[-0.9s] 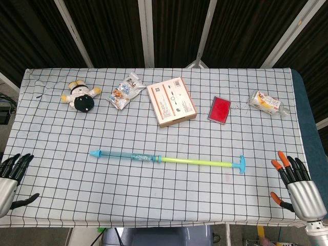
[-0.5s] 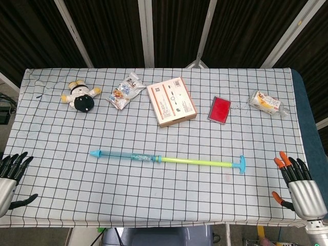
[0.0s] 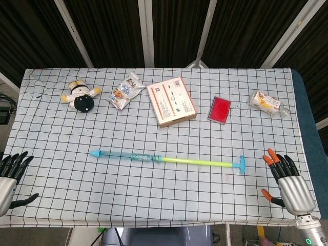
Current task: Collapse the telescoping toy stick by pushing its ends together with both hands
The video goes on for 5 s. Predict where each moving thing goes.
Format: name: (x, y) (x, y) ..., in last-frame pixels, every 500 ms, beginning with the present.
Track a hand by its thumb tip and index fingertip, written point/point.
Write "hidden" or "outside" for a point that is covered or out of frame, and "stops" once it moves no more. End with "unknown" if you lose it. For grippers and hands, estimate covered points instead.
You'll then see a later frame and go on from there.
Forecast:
left robot hand: (38, 194)/(34, 156) (40, 194)/(35, 156) (40, 194)/(35, 156) (41, 194)/(36, 156) (42, 194)/(37, 156) (42, 193)/(36, 156) (44, 193)/(38, 155) (55, 188)/(54, 150) (84, 170)/(93, 139) (94, 161)/(100, 140) (100, 158)/(104, 140)
right robot hand: (262, 190)/(263, 156) (231, 176)/(228, 153) (222, 168)/(221, 148) (226, 167)/(226, 151) (230, 168)/(230, 155) (233, 168)/(233, 158) stops

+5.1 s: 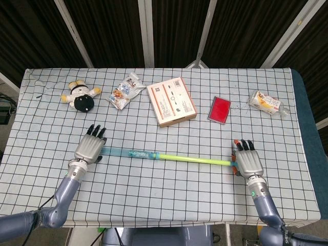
blue and green telescoping toy stick: (166, 157) (166, 156) (164, 156) (166, 159) (171, 160) (174, 163) (173, 166) (172, 168) stops
left robot hand: (101, 157)/(106, 139) (100, 154)/(104, 138) (98, 153)/(101, 138) (102, 155)/(106, 140) (112, 159)/(115, 145) (121, 163)/(124, 148) (126, 166)/(130, 151) (129, 167)/(133, 153) (127, 172)/(135, 148) (115, 174)/(123, 143) (80, 182)/(80, 146)
right robot hand: (233, 167)/(234, 160) (234, 167)/(234, 160) (230, 167)/(231, 160) (227, 168)/(227, 161) (223, 168)/(223, 161) (220, 170)/(221, 162) (216, 173)/(216, 165) (213, 175)/(213, 167) (215, 174)/(212, 156) (223, 171)/(219, 145) (253, 174)/(252, 146)

